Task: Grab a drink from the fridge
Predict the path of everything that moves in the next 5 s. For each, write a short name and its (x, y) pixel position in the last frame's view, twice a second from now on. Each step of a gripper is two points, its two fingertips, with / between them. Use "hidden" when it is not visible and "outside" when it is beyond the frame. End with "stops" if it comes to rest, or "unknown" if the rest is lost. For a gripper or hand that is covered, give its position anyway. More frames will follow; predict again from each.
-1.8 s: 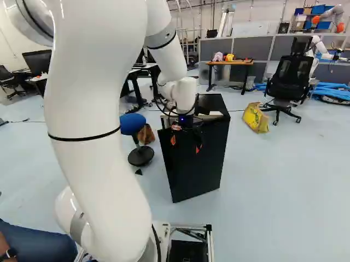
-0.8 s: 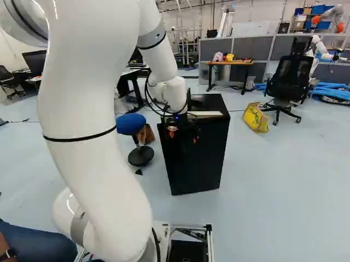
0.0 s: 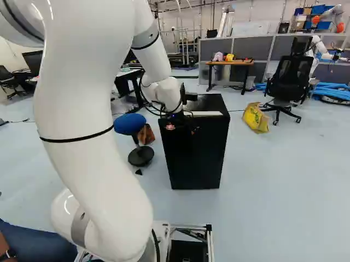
robot's right gripper: (175, 129)/(195, 134) (174, 128)/(194, 132) (173, 128)/(193, 131) (173, 127)/(193, 130) (173, 125)/(193, 129) (173, 126)/(193, 129) (172, 130)/(192, 134) (172, 125)/(193, 129) (173, 114)/(194, 117) (174, 103)/(196, 105) (173, 96)/(195, 98)

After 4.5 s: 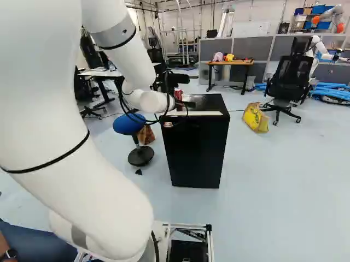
robot's right gripper: (174, 103)/(196, 105) (173, 96)/(195, 98) (171, 95)/(192, 96) (171, 93)/(191, 94) (171, 92)/(191, 92) (172, 93)/(191, 93) (173, 93)/(191, 94) stops

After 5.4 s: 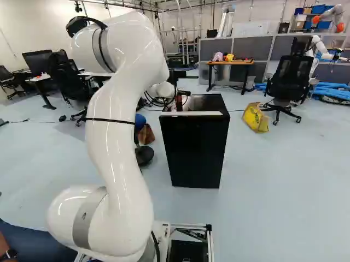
robot's right gripper: (174, 95)/(191, 95) (174, 96)/(191, 96) (174, 93)/(191, 93) (175, 97)/(191, 97) (175, 95)/(191, 95) (179, 95)/(188, 95) (180, 93)/(186, 93) (180, 88)/(186, 88) (179, 88)/(186, 88) (178, 89)/(185, 89) (176, 90)/(183, 90)

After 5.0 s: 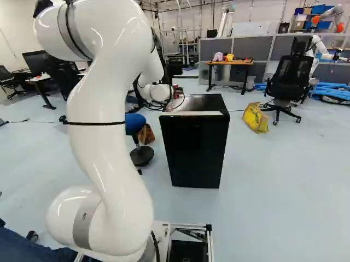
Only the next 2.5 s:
red soda can: (176, 92) (171, 98) (166, 103) (162, 110) (159, 120) (157, 126)
robot's right gripper: (176, 90)/(183, 90) (172, 94)/(180, 94) (168, 101)/(176, 101) (164, 110)/(172, 110) (161, 117)/(170, 118) (159, 123)/(168, 123)

